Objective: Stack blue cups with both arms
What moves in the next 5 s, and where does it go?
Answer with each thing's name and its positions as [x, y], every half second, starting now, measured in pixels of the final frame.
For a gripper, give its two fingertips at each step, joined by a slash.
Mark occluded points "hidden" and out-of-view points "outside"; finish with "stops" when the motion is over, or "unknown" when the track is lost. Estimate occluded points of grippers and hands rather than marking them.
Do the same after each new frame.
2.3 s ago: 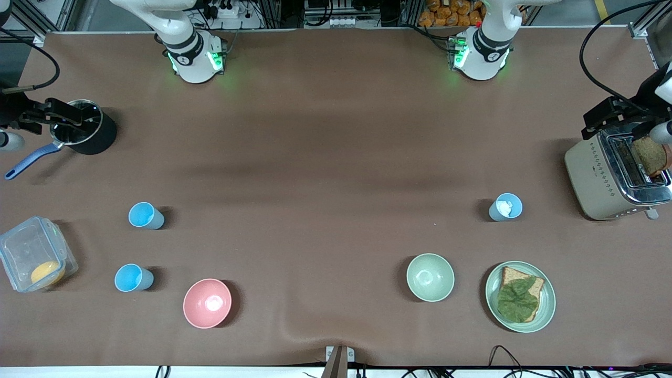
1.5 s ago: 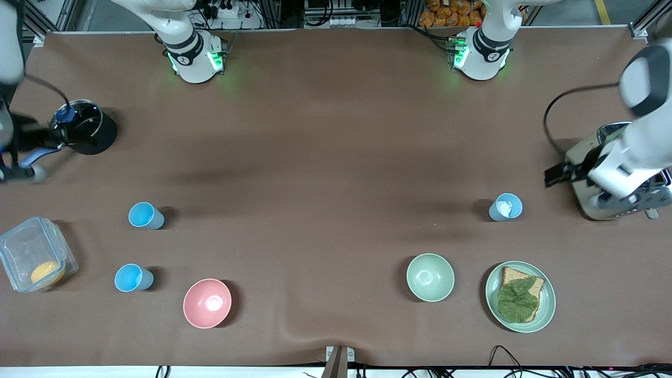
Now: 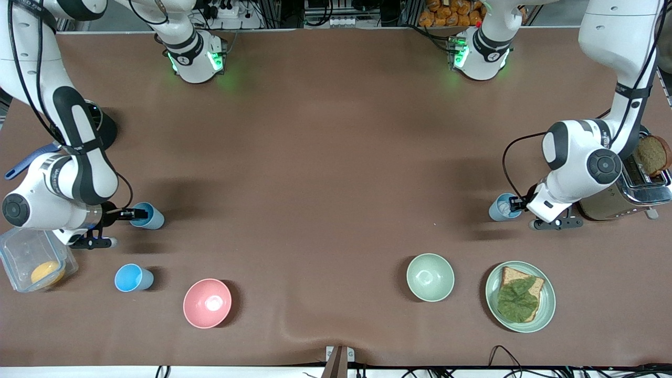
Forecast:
blue cup: [146, 216] [144, 213] [143, 210] [145, 197] [180, 182] [227, 171] [277, 161] [312, 158] [321, 162] [320, 165] [319, 169]
pale blue cup with white contents: [505, 208] [463, 206] [421, 204] [355, 187] [323, 178] stops
robot's left gripper: [511, 214]/[525, 213] [509, 220]/[510, 220] [434, 208]/[435, 208] [362, 186]/[363, 186] [330, 179]/[332, 179] [328, 181]/[344, 178] [366, 175]/[399, 166] [471, 179]/[509, 168] [544, 162]/[587, 155] [561, 151]/[604, 147] [553, 152]/[595, 149]
robot's right gripper: [126, 216]/[145, 215] [138, 216]/[139, 216] [136, 212]/[137, 212] [133, 199]/[134, 199] [175, 182]/[177, 182] [208, 170]/[209, 170] [271, 161]/[273, 161] [304, 160]/[306, 160] [314, 160]/[315, 160] [309, 164]/[311, 164] [305, 167]/[311, 169]

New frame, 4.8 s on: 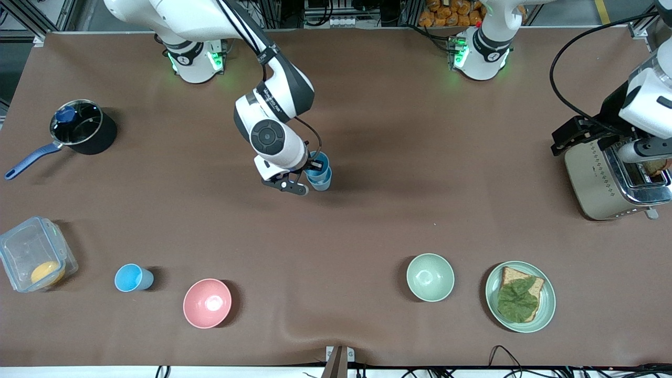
robot's left gripper: [556, 152]/[598, 148] [556, 151]/[598, 147] [575, 134]/[619, 128] [580, 130]/[623, 124] [579, 131]/[622, 125] [583, 118]/[627, 111] [581, 118]/[624, 111] [578, 119]/[621, 113] stops
robot's right gripper: [308, 165]/[309, 166] [283, 171]/[302, 176] [186, 175]/[218, 177] [121, 155]/[157, 154] [73, 135]/[111, 131] [54, 132]/[94, 126] [43, 124]/[84, 119] [52, 123]/[92, 122] [53, 124]/[92, 122] [56, 125]/[96, 123] [59, 125]/[99, 123]

